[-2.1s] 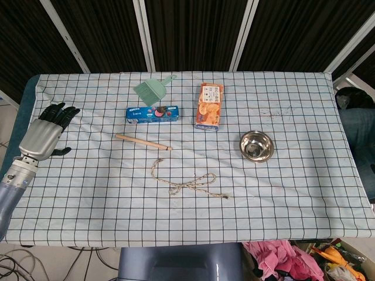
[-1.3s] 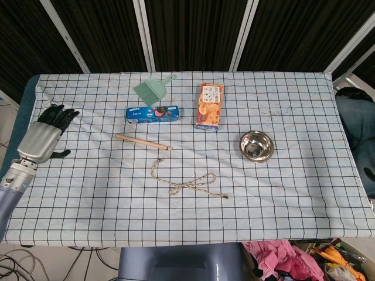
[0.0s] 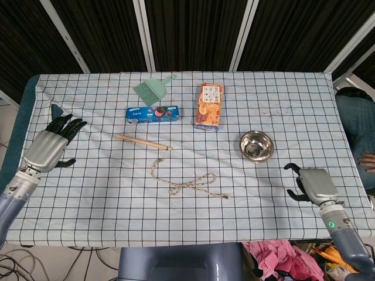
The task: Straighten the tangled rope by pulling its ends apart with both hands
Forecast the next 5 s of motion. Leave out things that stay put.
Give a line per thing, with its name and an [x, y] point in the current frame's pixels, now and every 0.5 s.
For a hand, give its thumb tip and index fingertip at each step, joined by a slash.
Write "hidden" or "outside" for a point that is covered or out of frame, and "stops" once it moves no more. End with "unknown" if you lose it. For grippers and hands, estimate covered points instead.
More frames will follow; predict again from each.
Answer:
left hand: [76, 160]/[87, 122] [79, 162]/[90, 125] [79, 163]/[91, 126] [80, 163]/[92, 127] [84, 162]/[98, 128] [94, 159]/[109, 131] [108, 161]/[124, 139] [127, 169]/[145, 150] [139, 173]/[158, 157] [143, 174]/[160, 162] [148, 174]/[161, 164]
right hand: [288, 190]/[285, 168] [242, 201]/[238, 184] [228, 202]/[226, 188] [223, 198]/[223, 190] [222, 198]/[222, 192] [221, 197]/[222, 193] [222, 196]/[223, 192] [225, 195]/[226, 191] [227, 193]/[228, 190] stops

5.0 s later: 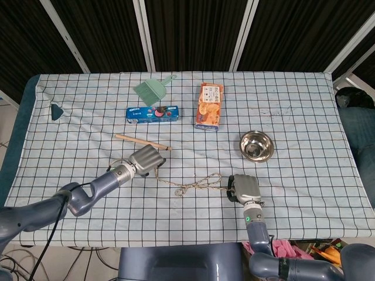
beige braided rope: [195, 183] [195, 183] [195, 183] [196, 183] [196, 183] [196, 183] [196, 183] [195, 183] [195, 183] [197, 176] [200, 164]
left hand: [148, 174]/[161, 164] [150, 171]/[160, 164] [154, 169]/[160, 164] [155, 169]/[160, 164] [155, 168]/[159, 164] [155, 168]/[159, 164] [155, 167]/[158, 164] [154, 167]/[157, 163] [154, 166]/[157, 163] [149, 161]/[153, 158] [140, 152]/[144, 150]
right hand: [229, 192]/[230, 188] [229, 192]/[230, 188] [229, 192]/[230, 188] [230, 192]/[231, 188] [229, 192]/[231, 189] [229, 193]/[230, 189] [229, 193]/[230, 189] [229, 193]/[230, 189] [228, 192]/[229, 189] [239, 187]/[240, 184] [258, 180]/[259, 176]

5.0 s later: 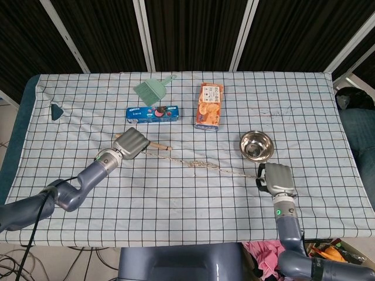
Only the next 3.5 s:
beige braided rope: [200, 164] [212, 164] [209, 169] [208, 174] [208, 176] [204, 177] stops
left hand: [140, 152]/[144, 150] [115, 152]/[118, 149] [96, 157]/[99, 155] [96, 165]/[99, 162] [100, 169]/[103, 167] [100, 170]/[113, 152] [96, 163]/[108, 138] [45, 195]/[48, 161]
right hand: [258, 180]/[259, 176] [295, 179]/[296, 175] [315, 179]/[317, 176] [314, 180]/[316, 177] [312, 182]/[314, 179] [309, 186]/[315, 161] [316, 174]/[329, 137] [305, 197]/[313, 159]

